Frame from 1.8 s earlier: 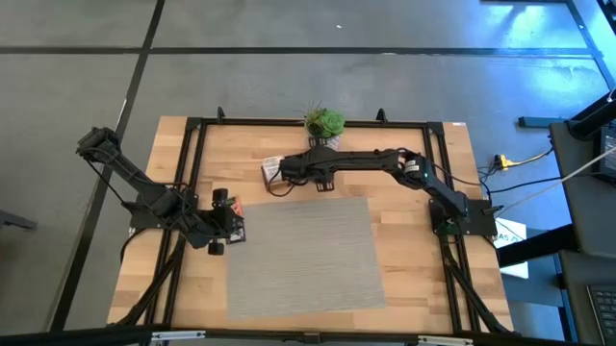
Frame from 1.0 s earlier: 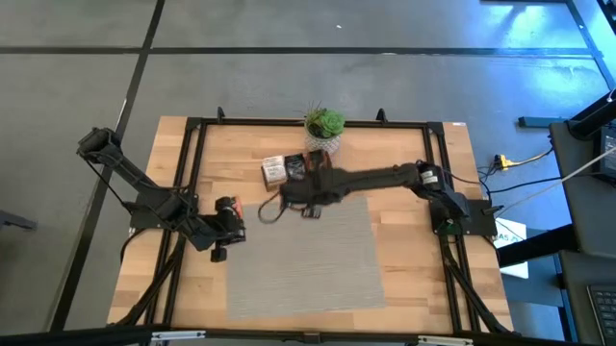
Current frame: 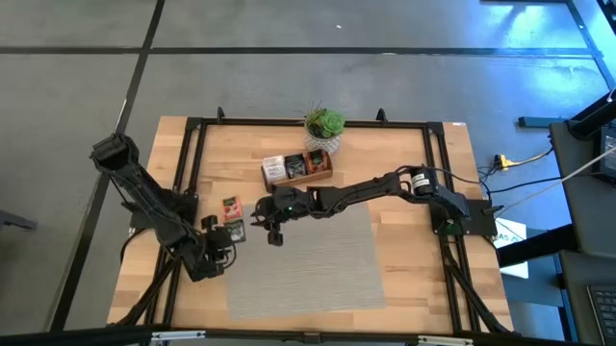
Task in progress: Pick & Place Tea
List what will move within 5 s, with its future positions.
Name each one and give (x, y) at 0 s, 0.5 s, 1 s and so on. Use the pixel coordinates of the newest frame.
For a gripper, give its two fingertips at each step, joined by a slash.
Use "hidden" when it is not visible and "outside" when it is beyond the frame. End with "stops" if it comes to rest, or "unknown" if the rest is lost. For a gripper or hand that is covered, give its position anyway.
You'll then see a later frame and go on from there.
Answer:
robot's right gripper: (251, 224)/(251, 216) (251, 217)/(252, 211) (248, 215)/(249, 208) (247, 216)/(248, 209) (252, 228)/(252, 216) (244, 222)/(245, 209) (236, 223)/(239, 212) (237, 225)/(240, 214) (237, 232)/(240, 220) (236, 233)/(237, 227) (237, 228)/(237, 227)

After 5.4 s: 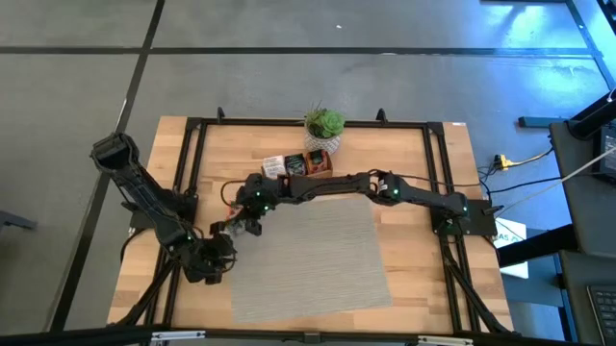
black tea packet: (235, 227) (251, 201) (269, 176) (282, 174) (288, 176) (295, 169) (295, 166) (295, 166) (294, 166) (295, 167) (292, 173)
robot's right gripper: (235, 220)/(235, 220) (252, 196)/(252, 196) (278, 174)/(278, 174) (288, 172)/(288, 172) (290, 178)/(290, 178) (297, 168)/(297, 168) (298, 162)/(298, 162) (298, 165)/(298, 165) (299, 169)/(299, 169) (301, 173)/(301, 171) (295, 179)/(296, 175)

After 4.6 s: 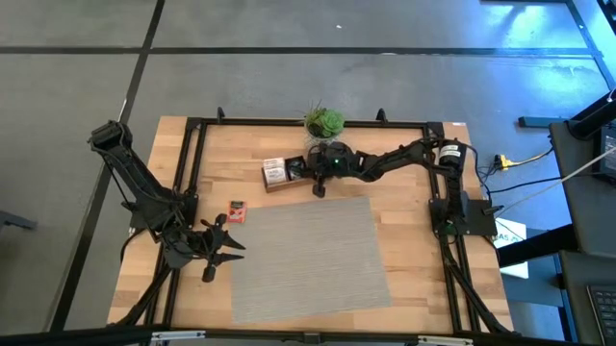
robot's left gripper: (245, 250)/(244, 257) (245, 250)/(244, 258) (242, 250)/(241, 257) (235, 229)/(237, 235) (235, 220)/(237, 225) (234, 223)/(237, 228) (235, 223)/(238, 229) stops
robot's right gripper: (300, 173)/(301, 171) (294, 178)/(296, 173) (277, 179)/(278, 171) (270, 205)/(270, 196) (270, 205)/(269, 196) (269, 204)/(269, 196) (249, 200)/(249, 193) (237, 205)/(238, 198) (242, 204)/(244, 198) stops

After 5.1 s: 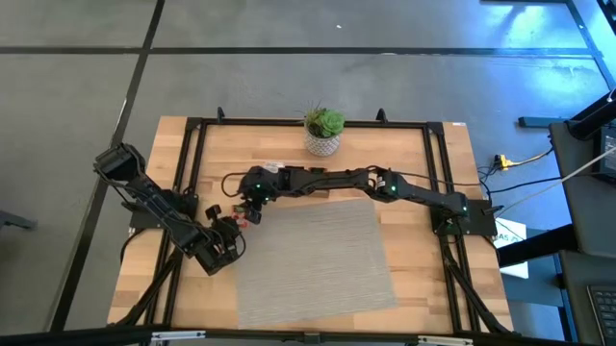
black tea packet: hidden hidden hidden hidden (292, 185) (292, 188) (292, 188) hidden (298, 170) stops
robot's left gripper: (238, 227)/(241, 233) (239, 228)/(241, 233) (238, 228)/(241, 234) (238, 239)/(239, 245) stops
robot's right gripper: (239, 205)/(241, 199) (233, 205)/(233, 198) (237, 208)/(237, 201) (241, 214)/(241, 207) (240, 235)/(240, 227) (246, 250)/(243, 242) (270, 227)/(269, 219) (268, 196)/(268, 188) (244, 216)/(244, 208) (242, 215)/(245, 209) (242, 224)/(245, 219)

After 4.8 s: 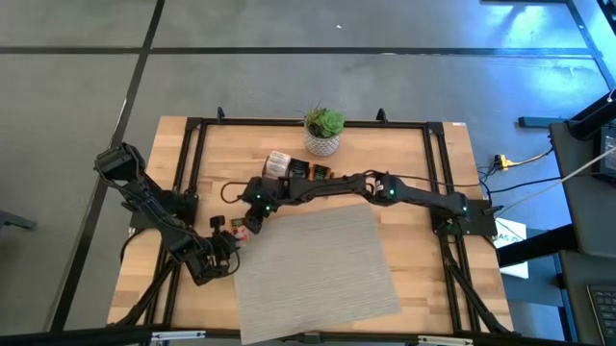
red tea packet: (240, 230) (246, 218) (252, 206) (258, 194) (306, 186) (318, 181) (321, 177) (320, 177) (317, 177) (318, 177) (321, 168)
gray placemat: (311, 271) (310, 271) (310, 270) (309, 270) (309, 268) (306, 262) (302, 256) stops
robot's left gripper: (238, 242)/(239, 248) (239, 242)/(239, 248) (238, 242)/(239, 248) (244, 253)/(244, 259) (244, 247)/(245, 253) (242, 224)/(244, 230) (247, 223)/(249, 228) (246, 224)/(248, 229) (246, 224)/(248, 229) (248, 217)/(250, 223) (248, 217)/(250, 222)
robot's right gripper: (242, 221)/(245, 216) (242, 224)/(244, 220) (243, 220)/(243, 220) (258, 195)/(258, 195) (295, 193)/(295, 193) (322, 177)/(322, 176) (325, 178)/(325, 178) (322, 183)/(322, 182) (322, 179)/(324, 174) (318, 206)/(319, 199) (326, 190)/(329, 184)

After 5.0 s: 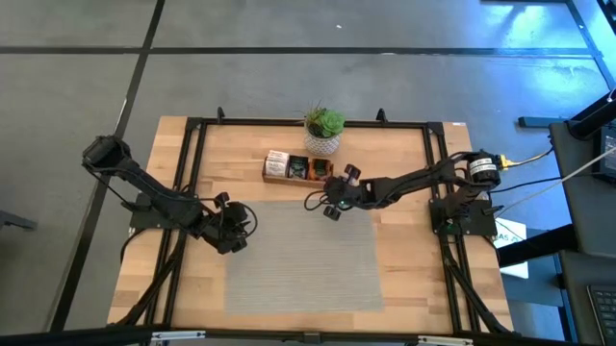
robot's left gripper: (248, 217)/(250, 222) (248, 217)/(250, 222) (268, 227)/(267, 233) (251, 207)/(249, 213) (247, 194)/(246, 199) (248, 188)/(247, 194) stops
robot's right gripper: (326, 190)/(329, 184) (329, 181)/(333, 175) (327, 207)/(329, 200) (364, 212)/(364, 205) (375, 211)/(375, 204) (384, 203)/(384, 195) (388, 192)/(389, 185) stops

